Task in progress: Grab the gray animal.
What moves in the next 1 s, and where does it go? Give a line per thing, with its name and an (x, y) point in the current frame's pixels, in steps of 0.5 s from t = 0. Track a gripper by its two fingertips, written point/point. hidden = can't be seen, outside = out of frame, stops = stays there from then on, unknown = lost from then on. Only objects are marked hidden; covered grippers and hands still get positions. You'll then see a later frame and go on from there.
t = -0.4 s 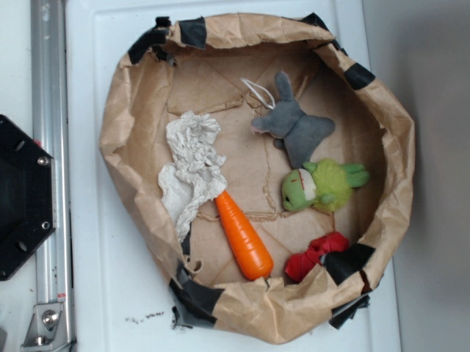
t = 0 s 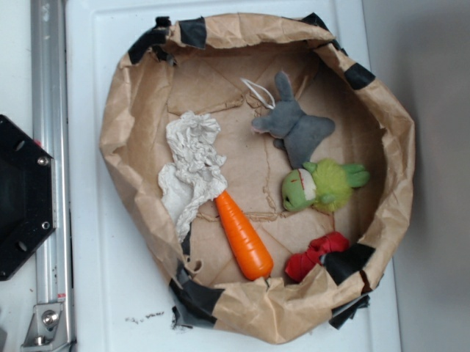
black robot gripper: outside (192, 150)/(234, 121) (270, 147)/(312, 139)

